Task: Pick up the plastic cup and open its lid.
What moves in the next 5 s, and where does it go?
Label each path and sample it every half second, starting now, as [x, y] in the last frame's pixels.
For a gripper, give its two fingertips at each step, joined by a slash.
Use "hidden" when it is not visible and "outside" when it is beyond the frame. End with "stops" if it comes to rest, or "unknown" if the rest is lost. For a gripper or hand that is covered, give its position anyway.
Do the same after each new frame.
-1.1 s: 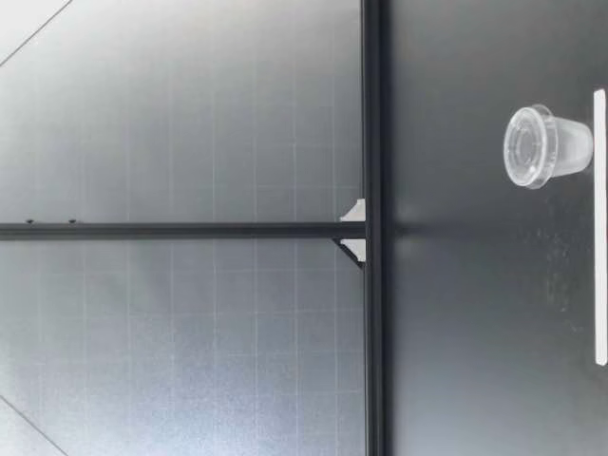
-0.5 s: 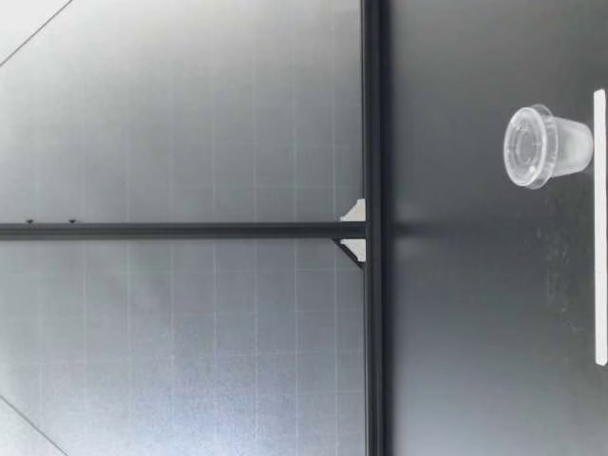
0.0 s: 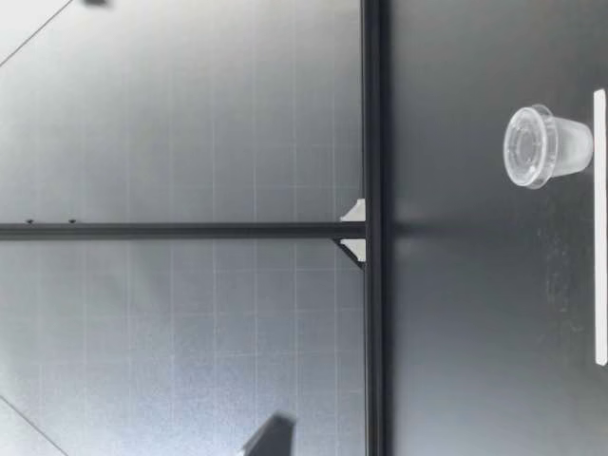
clear plastic cup with lid: [548, 146] [548, 146] [548, 146] [548, 146] [548, 146] [548, 146] [545, 142] [545, 132] [551, 143] [550, 147] [482, 166]
robot's left gripper: [271, 435]/[271, 435] [335, 375]/[355, 395] [433, 276]/[475, 283] [482, 230]/[531, 228] [507, 212]/[559, 206] [511, 198]/[564, 189] [508, 193]/[560, 183] [506, 176]/[557, 163] [521, 167]/[575, 153] [524, 165]/[571, 152] [528, 165]/[560, 156]
robot's right gripper: outside [201, 73]/[201, 73] [329, 122]/[329, 122] [410, 125]/[410, 125] [465, 116]/[465, 116] [479, 114]/[479, 114] [493, 110]/[493, 110] [506, 98]/[506, 98] [528, 105]/[528, 105] [528, 111]/[528, 111] [489, 99]/[489, 99]

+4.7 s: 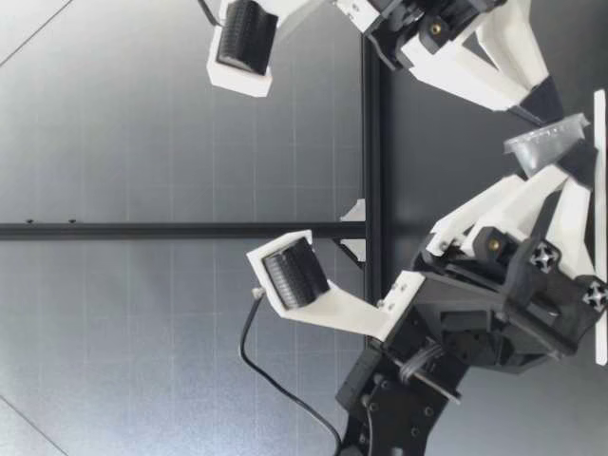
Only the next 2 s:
clear plastic cup with lid: [550, 149] [436, 176] [294, 210] [197, 220] [174, 214]
robot's left gripper: [530, 163]/[564, 154] [504, 180]/[534, 173] [300, 224]/[300, 224] [209, 227]/[195, 233] [203, 219]/[189, 224]
robot's right gripper: [528, 111]/[528, 111] [332, 90]/[332, 90] [148, 67]/[139, 78] [168, 87]/[80, 104] [187, 133]/[91, 135]

